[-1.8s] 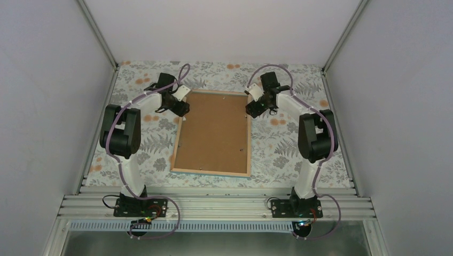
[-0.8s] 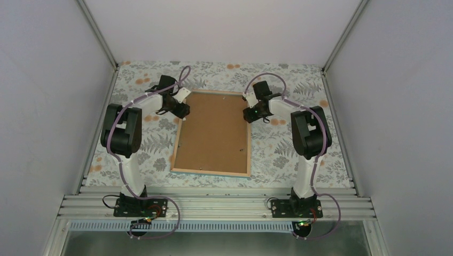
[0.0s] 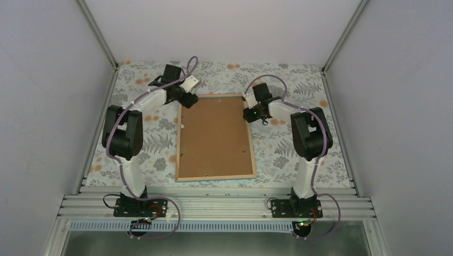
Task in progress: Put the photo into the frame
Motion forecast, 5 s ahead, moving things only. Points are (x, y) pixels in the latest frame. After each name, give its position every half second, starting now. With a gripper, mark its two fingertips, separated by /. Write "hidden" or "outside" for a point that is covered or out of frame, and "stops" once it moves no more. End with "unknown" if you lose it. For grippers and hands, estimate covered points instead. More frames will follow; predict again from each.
teal picture frame with sunflower photo: (214, 136) (214, 136) (213, 136) (213, 136) (213, 136) (216, 137) (221, 139) (223, 140) (223, 140) (224, 140) (229, 139)
robot's left gripper: (188, 92)/(198, 101) (212, 91)/(221, 100) (212, 94)/(220, 102) (213, 94)/(216, 98) (213, 95)/(216, 98) (211, 94)/(214, 98) (202, 102)/(205, 106) stops
robot's right gripper: (243, 117)/(249, 115) (242, 119)/(248, 116) (242, 119)/(247, 116) (242, 119)/(247, 117) (242, 119)/(247, 116) (245, 116)/(249, 114) (245, 112)/(253, 108) (219, 104)/(228, 97) (217, 105)/(227, 97) (215, 103)/(224, 94) (215, 101)/(223, 93)

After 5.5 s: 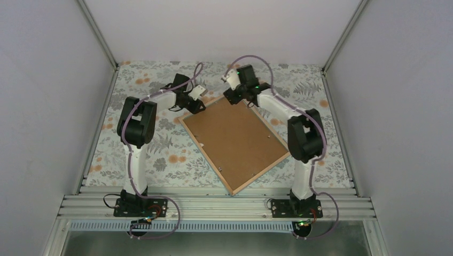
teal picture frame with sunflower photo: (234, 138) (234, 137) (233, 136) (232, 135) (220, 136) (220, 136) (220, 136) (220, 136) (220, 136) (219, 134) (219, 131)
robot's left gripper: (202, 107)/(205, 109) (199, 108)/(204, 112) (195, 108)/(202, 113) (195, 110)/(201, 115) (194, 113)/(200, 119) stops
robot's right gripper: (226, 95)/(237, 86) (256, 122)/(267, 115) (263, 127)/(272, 122) (259, 120)/(261, 118) (240, 114)/(247, 107) (250, 129)/(262, 119) (250, 130)/(260, 123) (255, 129)/(261, 125) (256, 127)/(259, 124) (256, 125)/(261, 121) (255, 122)/(259, 120)

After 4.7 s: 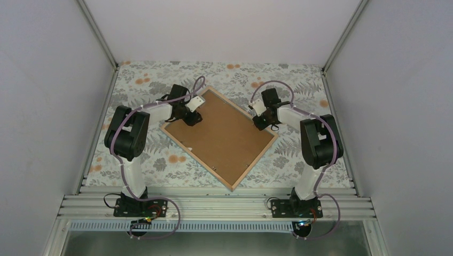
robot's left gripper: (196, 114)/(202, 120) (194, 115)/(200, 121) (192, 120)/(197, 127) (198, 130)/(202, 140) (233, 149)/(225, 164) (240, 160)/(231, 172) (241, 162)/(232, 173) (241, 165)/(233, 174) stops
robot's right gripper: (256, 124)/(259, 122) (254, 117)/(258, 114) (252, 106)/(258, 102) (251, 106)/(261, 100) (261, 123)/(270, 119) (271, 126)/(282, 124) (268, 129)/(277, 128) stops

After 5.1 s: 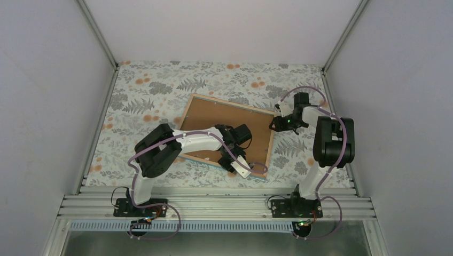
robot's left gripper: (240, 168)/(235, 174) (242, 166)/(234, 175) (240, 145)/(233, 159) (192, 149)/(190, 162) (192, 151)/(191, 163) (195, 155)/(194, 162) (197, 158)/(196, 165) (204, 148)/(205, 161) (213, 155)/(213, 165) (213, 161)/(213, 163) (218, 154)/(218, 156)
robot's right gripper: (270, 127)/(276, 126) (269, 126)/(276, 126) (269, 126)/(275, 125) (269, 127)/(276, 125) (269, 127)/(276, 125) (269, 126)/(276, 125) (269, 126)/(276, 125) (266, 118)/(276, 116) (267, 108)/(280, 102) (265, 118)/(275, 109) (270, 132)/(278, 118)

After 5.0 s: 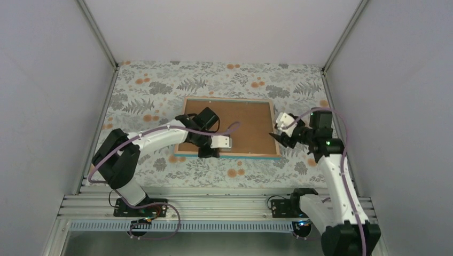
teal picture frame with sunflower photo: (228, 127) (229, 123) (230, 119) (231, 115) (229, 105) (227, 96) (226, 90) (227, 107) (228, 122) (228, 124) (228, 127)
robot's left gripper: (218, 153)/(218, 155) (222, 140)/(222, 141) (225, 135)/(226, 136) (226, 132)/(226, 133) (178, 54)/(193, 70) (136, 45)/(161, 53) (130, 49)/(154, 54) (140, 74)/(162, 77) (144, 79)/(165, 83) stops
robot's right gripper: (269, 134)/(277, 119) (250, 152)/(250, 133) (242, 142)/(241, 126) (240, 129)/(240, 126) (238, 123)/(238, 119) (237, 94)/(239, 90) (251, 92)/(253, 92) (253, 109)/(253, 111) (251, 117)/(252, 120) (249, 122)/(256, 132) (249, 123)/(261, 134)

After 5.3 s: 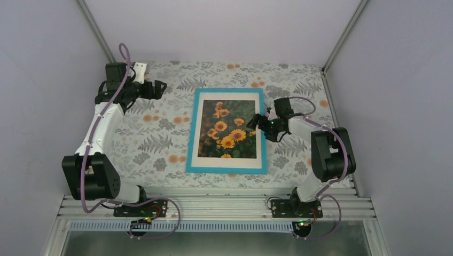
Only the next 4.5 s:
robot's left gripper: (146, 82)/(166, 85) (146, 82)/(166, 86) (142, 70)/(162, 75) (137, 73)/(159, 82) (154, 131)/(169, 143) (162, 136)/(175, 151) (162, 136)/(175, 150) (163, 136)/(176, 150) (145, 89)/(163, 101) (119, 98)/(140, 103)
robot's right gripper: (247, 125)/(262, 135) (249, 125)/(264, 135) (255, 102)/(271, 107) (274, 87)/(293, 83) (270, 135)/(287, 125) (264, 140)/(278, 128) (262, 136)/(276, 124) (261, 130)/(275, 119) (263, 107)/(279, 96) (275, 113)/(293, 104)

